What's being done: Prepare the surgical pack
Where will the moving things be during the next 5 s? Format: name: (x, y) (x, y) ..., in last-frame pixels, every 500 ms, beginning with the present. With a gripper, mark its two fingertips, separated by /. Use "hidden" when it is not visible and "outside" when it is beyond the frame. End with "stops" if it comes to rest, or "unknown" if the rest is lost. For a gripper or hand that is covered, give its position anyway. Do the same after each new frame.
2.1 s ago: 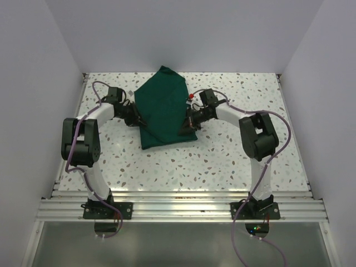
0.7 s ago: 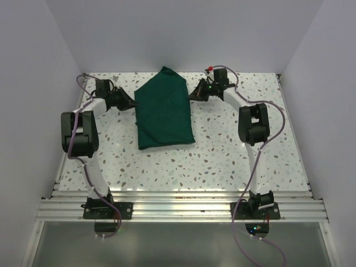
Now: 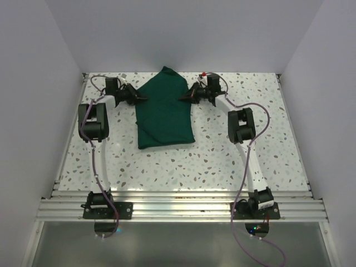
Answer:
green surgical drape: (164, 111) (164, 111) (164, 111) (164, 111) (164, 111) (164, 111) (164, 111) (164, 113) (165, 119) (166, 124) (167, 128)
robot's left gripper: (146, 99)/(147, 98) (146, 89)/(147, 87) (145, 93)/(146, 92) (140, 93)/(143, 88) (130, 96)/(136, 90) (133, 94)/(139, 88) (137, 91)/(139, 90) (139, 94)/(139, 94) (139, 101)/(139, 101) (139, 106)/(139, 106) (140, 104)/(140, 104)
robot's right gripper: (179, 100)/(179, 100) (178, 91)/(179, 91) (182, 89)/(182, 89) (190, 85)/(192, 88) (190, 85)/(195, 91) (181, 85)/(186, 88) (182, 86)/(185, 88) (184, 90)/(184, 90) (185, 93)/(185, 93) (188, 97)/(188, 97) (190, 98)/(190, 98)

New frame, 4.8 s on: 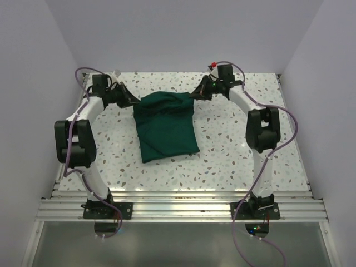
green surgical drape: (166, 126) (168, 132) (169, 140) (169, 145) stops
robot's left gripper: (140, 102)/(140, 102) (141, 117)/(141, 117) (141, 132)/(141, 132) (141, 139)/(141, 139) (140, 140)/(140, 140) (141, 141)/(141, 141) (141, 142)/(141, 142) (141, 142)/(142, 142) (142, 142)/(142, 142) (140, 143)/(142, 142) (129, 141)/(135, 139)
robot's right gripper: (190, 97)/(190, 97) (193, 106)/(193, 106) (197, 125)/(197, 125) (195, 127)/(203, 130) (181, 94)/(192, 97) (166, 113)/(174, 116) (164, 115)/(170, 117) (174, 116)/(183, 116) (165, 121)/(170, 122) (166, 118)/(166, 118) (172, 121)/(172, 121)

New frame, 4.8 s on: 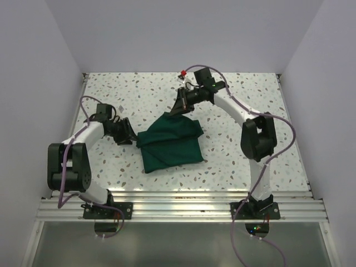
green surgical drape: (171, 144) (170, 147) (172, 147) (171, 147) (171, 148) (172, 148) (172, 148) (173, 148) (174, 149) (174, 149) (175, 151)
robot's left gripper: (132, 142)/(138, 140) (125, 141)/(131, 138) (130, 141)/(134, 140) (140, 151)/(140, 151) (156, 174)/(156, 174) (173, 176)/(173, 176) (173, 176)/(173, 176) (178, 167)/(178, 167) (176, 172)/(176, 172) (155, 173)/(155, 173) (143, 157)/(149, 156)
robot's right gripper: (170, 115)/(170, 116) (176, 151)/(176, 151) (183, 163)/(183, 163) (174, 146)/(174, 146) (175, 139)/(175, 139) (179, 140)/(179, 140) (182, 142)/(182, 142) (181, 159)/(182, 159) (181, 160)/(182, 160) (179, 165)/(179, 165) (184, 185)/(194, 181)

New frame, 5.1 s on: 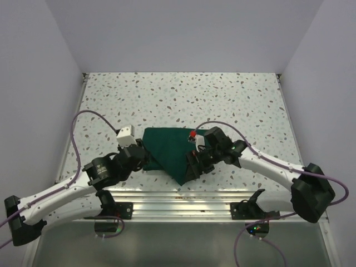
green surgical drape: (175, 152) (176, 152) (176, 152) (175, 153) (175, 154) (175, 153) (173, 150) (158, 132) stops
robot's left gripper: (140, 153)/(148, 151) (134, 140)/(142, 137) (142, 142)/(146, 140) (143, 144)/(144, 144) (127, 136)/(135, 133) (133, 134)/(141, 132) (140, 131)/(150, 131) (153, 139)/(166, 143) (160, 137)/(171, 146) (164, 143)/(171, 155) (160, 142)/(166, 153)
robot's right gripper: (184, 180)/(195, 174) (202, 145)/(217, 146) (201, 148)/(205, 149) (201, 153)/(206, 154) (205, 157)/(218, 158) (203, 185)/(205, 185) (192, 168)/(193, 169) (188, 123)/(195, 128) (196, 143)/(207, 149) (200, 142)/(211, 149) (200, 145)/(210, 152)

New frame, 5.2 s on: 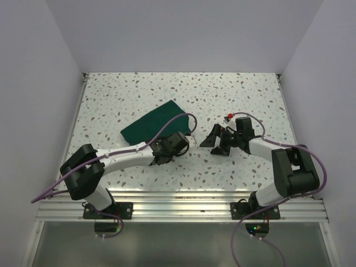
robot's left gripper: (161, 142)/(164, 149) (161, 142)/(163, 147) (161, 140)/(164, 145) (161, 139)/(161, 139) (161, 137)/(161, 137) (161, 136)/(161, 137) (162, 134)/(162, 134) (162, 135)/(162, 135) (162, 136)/(162, 136) (162, 136)/(162, 136) (159, 138)/(159, 138)
robot's right gripper: (200, 145)/(210, 152) (201, 148)/(210, 154) (200, 147)/(209, 154) (189, 147)/(197, 153) (187, 142)/(190, 146) (176, 135)/(177, 136) (176, 129)/(178, 132) (190, 125)/(190, 125) (174, 130)/(174, 130) (167, 136)/(168, 136) (159, 135)/(159, 135)

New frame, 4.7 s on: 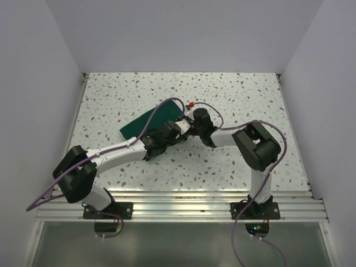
robot's left gripper: (161, 136)/(161, 136) (159, 138)/(159, 138) (164, 137)/(169, 142) (160, 127)/(168, 132) (157, 133)/(162, 136) (157, 138)/(157, 138) (156, 138)/(156, 138) (158, 138)/(158, 138) stops
robot's right gripper: (164, 135)/(164, 135) (158, 134)/(159, 135) (159, 131)/(160, 131) (159, 131)/(160, 131) (162, 131)/(163, 132) (168, 129)/(168, 129) (174, 124)/(183, 132) (167, 129)/(175, 141) (164, 125)/(171, 138) (160, 125)/(167, 136) (159, 127)/(166, 139)

